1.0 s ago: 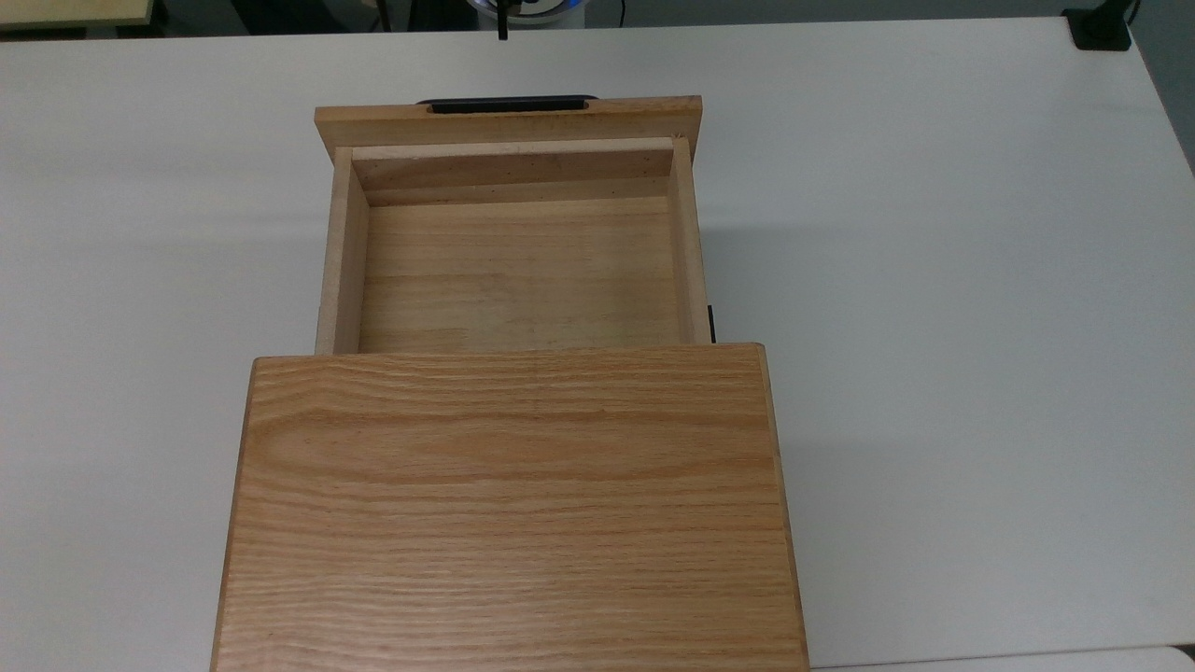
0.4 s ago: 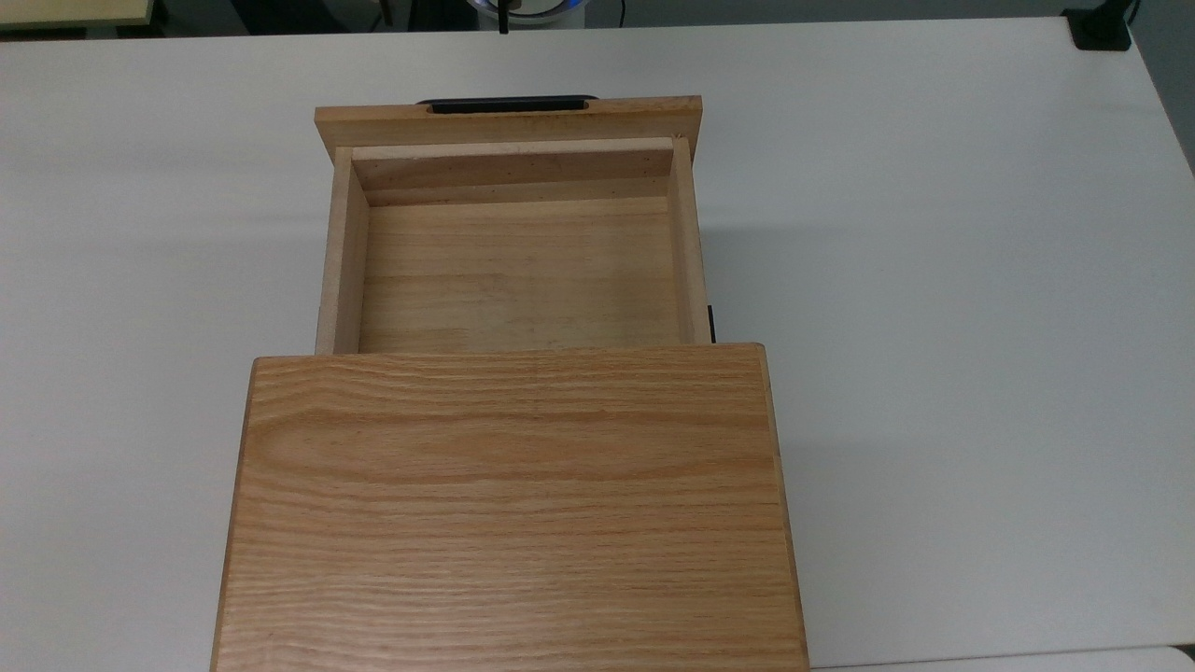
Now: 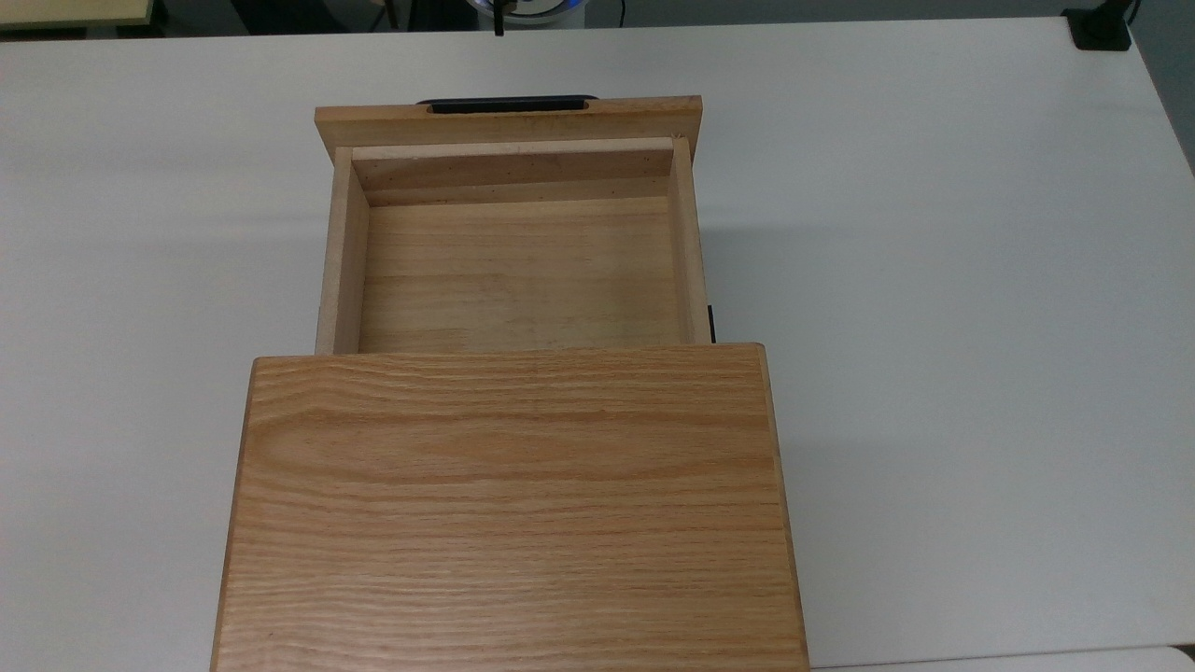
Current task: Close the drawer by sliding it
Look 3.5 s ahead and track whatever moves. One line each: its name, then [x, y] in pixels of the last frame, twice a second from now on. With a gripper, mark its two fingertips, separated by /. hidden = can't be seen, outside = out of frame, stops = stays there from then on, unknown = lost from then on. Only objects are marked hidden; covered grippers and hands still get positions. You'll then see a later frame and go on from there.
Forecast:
wooden drawer with black handle: [513, 243] [513, 243] [513, 243] [513, 295] [513, 420] [513, 497] stops
black robot gripper: [497, 35]/[502, 35] [449, 41]/[458, 41] [488, 98]/[496, 98] [502, 169]/[510, 169] [504, 286]/[512, 286] [504, 354]/[513, 354] [499, 348]/[510, 348] [448, 142]/[513, 152]

